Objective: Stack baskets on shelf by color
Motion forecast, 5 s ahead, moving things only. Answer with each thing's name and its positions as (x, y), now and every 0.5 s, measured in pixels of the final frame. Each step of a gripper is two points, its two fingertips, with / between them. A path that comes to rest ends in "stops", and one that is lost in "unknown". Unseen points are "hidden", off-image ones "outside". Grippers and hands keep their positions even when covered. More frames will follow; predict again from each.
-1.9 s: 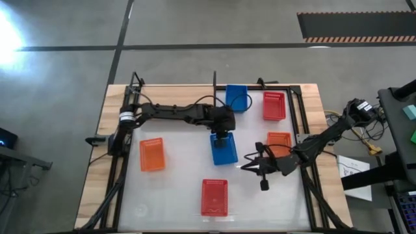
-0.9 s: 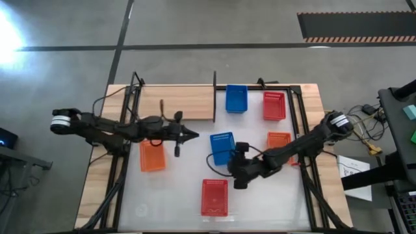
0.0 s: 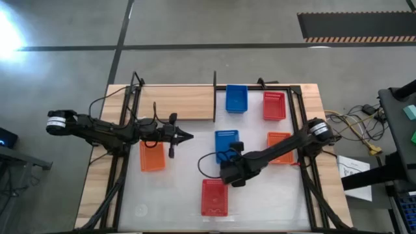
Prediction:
blue plastic basket: (228, 146) (240, 110) (238, 103) (237, 98) stops
orange plastic basket: (152, 155) (152, 155) (152, 155) (152, 155) (152, 155) (152, 155) (152, 155) (152, 155) (152, 155) (153, 154) (163, 153)
robot's left gripper: (193, 136)/(193, 136) (193, 136)/(193, 136) (193, 136)/(193, 136) (193, 135)/(193, 135) (193, 135)/(193, 135) (194, 137)/(194, 137) (193, 149)/(193, 149) (175, 161)/(175, 165) (156, 164)/(157, 171) (155, 167)/(155, 171) (166, 169)/(166, 169)
robot's right gripper: (231, 161)/(231, 161) (242, 127)/(242, 127) (241, 106)/(241, 106) (239, 108)/(239, 108) (239, 108)/(239, 106) (238, 112)/(238, 112) (233, 140)/(233, 140) (233, 144)/(233, 144) stops

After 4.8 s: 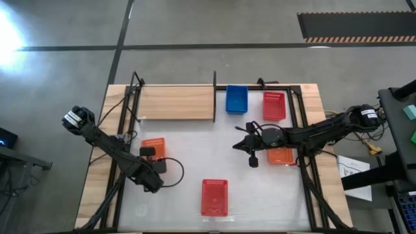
orange plastic basket: (153, 154) (178, 151) (203, 148) (223, 146) (224, 147) (224, 147) (224, 147) (224, 147) (225, 145) (257, 142) (278, 142)
robot's left gripper: (157, 170)/(157, 170) (194, 164)/(194, 164) (214, 159)/(214, 159) (219, 154)/(218, 157) (213, 151)/(213, 154) (194, 144)/(194, 144) (187, 143)/(187, 143) (182, 140)/(182, 140) stops
robot's right gripper: (232, 146)/(232, 146) (233, 149)/(233, 149) (235, 157)/(235, 157) (236, 158)/(236, 158) (235, 157)/(235, 157) (233, 152)/(234, 147) (220, 161)/(223, 154) (219, 166)/(221, 161) (226, 161)/(226, 161) (266, 156)/(266, 156) (284, 157)/(284, 157)

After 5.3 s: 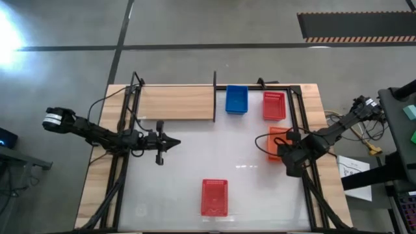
red plastic basket: (214, 198) (214, 198) (214, 198) (214, 198) (214, 198) (214, 198) (219, 190) (225, 180) (231, 170) (237, 158) (243, 145)
robot's right gripper: (284, 158)/(284, 158) (281, 164)/(282, 160) (279, 160)/(279, 159) (278, 160)/(278, 160) (276, 163)/(277, 158) (236, 175)/(236, 172) (216, 183)/(216, 176) (218, 182)/(218, 180) (236, 149)/(236, 149) (249, 129)/(249, 129) (247, 120)/(248, 116)

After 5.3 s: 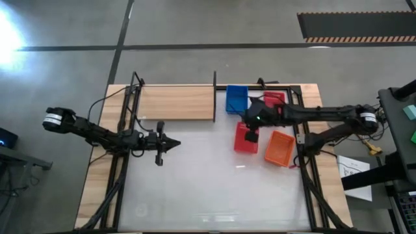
red plastic basket: (246, 138) (246, 138) (246, 138) (247, 137) (247, 135) (262, 117) (275, 105) stops
robot's right gripper: (242, 121)/(242, 120) (235, 134)/(235, 134) (238, 151)/(239, 146) (243, 155)/(245, 149) (246, 151)/(246, 151) (263, 132)/(263, 132) (278, 120)/(278, 120) (279, 117)/(279, 117) (277, 113)/(277, 113) (276, 114)/(276, 112) (271, 113)/(272, 110)

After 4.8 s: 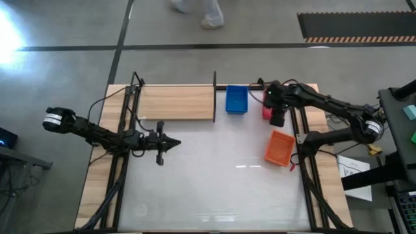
red plastic basket: (274, 104) (274, 105) (274, 105) (274, 104) (265, 112) (228, 146) (205, 145) (196, 144) stops
red plastic basket: (274, 106) (274, 106) (274, 106) (274, 106) (265, 113) (228, 147) (205, 145) (196, 145) stops
robot's left gripper: (181, 142)/(181, 142) (181, 142)/(181, 142) (181, 142)/(181, 142) (181, 142)/(181, 142) (181, 142)/(181, 142) (181, 142)/(181, 142) (181, 143)/(181, 143) (181, 147)/(181, 147) (187, 150)/(187, 150) (196, 150)/(197, 154) (201, 156)/(201, 163)
robot's right gripper: (273, 111)/(274, 107) (273, 117)/(274, 114) (269, 120)/(271, 114) (269, 116)/(269, 116) (262, 121)/(262, 121) (225, 164)/(225, 163) (198, 159)/(198, 158) (203, 159)/(202, 155) (215, 154)/(215, 154) (228, 148)/(228, 148) (232, 147)/(232, 147)

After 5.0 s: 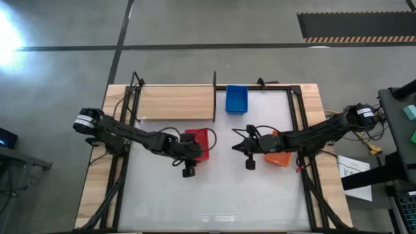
red plastic basket: (196, 144) (196, 146) (194, 146) (174, 124) (165, 107) (158, 101) (156, 100) stops
red plastic basket: (196, 145) (196, 146) (194, 146) (174, 126) (165, 108) (158, 102) (156, 101) stops
robot's left gripper: (201, 156)/(201, 162) (199, 160)/(199, 165) (194, 160)/(194, 160) (174, 139)/(174, 139) (165, 121)/(165, 121) (159, 113)/(159, 113) (157, 111)/(157, 111) (154, 110)/(154, 110) (154, 109)/(154, 112) (152, 106)/(152, 110) (150, 103)/(151, 106)

